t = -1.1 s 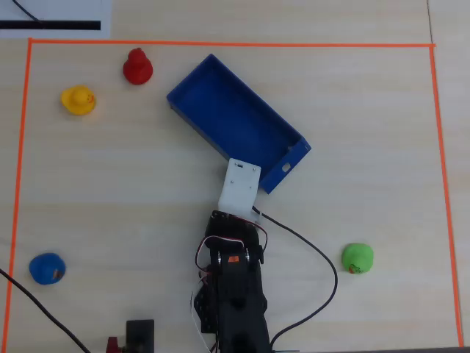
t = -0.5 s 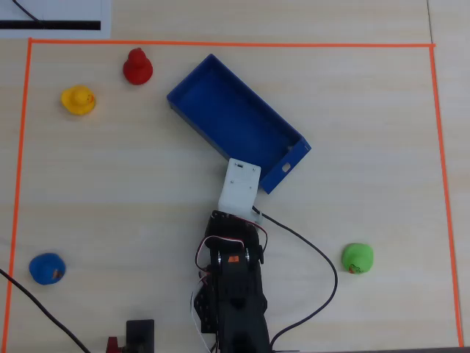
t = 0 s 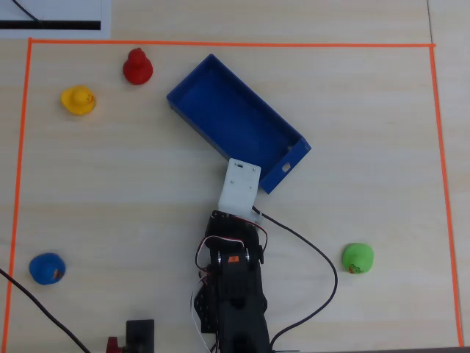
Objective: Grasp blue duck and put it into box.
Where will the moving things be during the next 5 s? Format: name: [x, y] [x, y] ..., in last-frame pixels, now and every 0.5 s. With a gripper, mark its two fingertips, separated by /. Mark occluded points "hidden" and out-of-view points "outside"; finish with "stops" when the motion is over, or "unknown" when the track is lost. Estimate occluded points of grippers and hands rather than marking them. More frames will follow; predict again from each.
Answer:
gripper: [229, 218]/[228, 218] [229, 218]/[228, 218] [229, 218]/[228, 218] [232, 219]/[223, 216] [191, 220]/[159, 216] [123, 239]/[83, 242] [108, 249]/[66, 253] [82, 271]/[34, 282] [82, 262]/[35, 273] [79, 265]/[33, 273] [76, 268]/[30, 276]

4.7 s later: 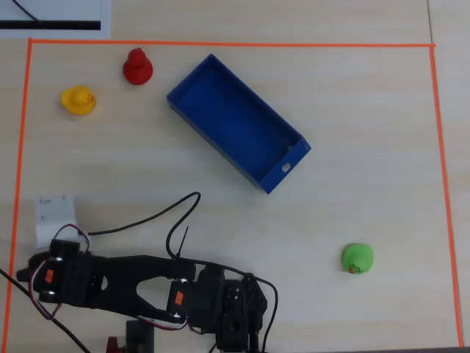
blue duck: hidden [47, 268] [47, 268] hidden [134, 112] hidden hidden hidden [225, 115] stops
gripper: [74, 265]/[27, 273] [76, 268]/[30, 275] [74, 268]/[30, 274] [72, 268]/[63, 269] [113, 148]/[105, 145] [216, 105]/[210, 103] [215, 123]/[202, 120] [226, 110]/[205, 104] [172, 129]/[164, 127] [206, 202]/[206, 202] [228, 218]/[228, 218]

